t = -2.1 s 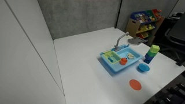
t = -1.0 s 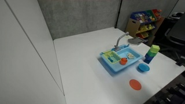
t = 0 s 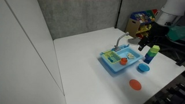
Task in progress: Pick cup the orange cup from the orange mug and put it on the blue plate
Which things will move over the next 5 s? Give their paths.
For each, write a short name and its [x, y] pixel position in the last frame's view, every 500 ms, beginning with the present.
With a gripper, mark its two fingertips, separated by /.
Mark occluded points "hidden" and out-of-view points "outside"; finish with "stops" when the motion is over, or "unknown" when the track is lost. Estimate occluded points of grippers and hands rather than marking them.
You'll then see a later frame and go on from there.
gripper: [150, 47]/[140, 50] [142, 48]/[132, 51] [139, 52]/[130, 55] [135, 55]/[126, 58] [135, 55]/[126, 58] [133, 56]/[125, 59] [128, 57]/[121, 59] [125, 58]/[120, 59] [126, 57]/[120, 59] [128, 58]/[122, 60] [127, 59]/[124, 60]

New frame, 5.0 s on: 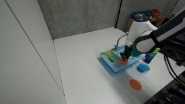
small orange cup: [124, 61] [124, 58] [125, 51] [135, 49] [140, 53] [144, 58] [148, 64] [145, 66] stops
gripper: [127, 59]/[124, 60] [126, 55]/[123, 56] [129, 49]/[125, 50] [138, 46]/[134, 47] [147, 52]/[143, 53] [153, 58]/[149, 59] [152, 62]/[148, 63] [148, 64]/[145, 65] [149, 60]/[141, 63] [146, 56]/[137, 59] [144, 52]/[135, 55]

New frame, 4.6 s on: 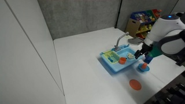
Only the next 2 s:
gripper: [145, 56]/[136, 58] [144, 51]/[135, 53] [151, 41]/[141, 43] [159, 30]/[148, 32] [160, 28]/[149, 30]

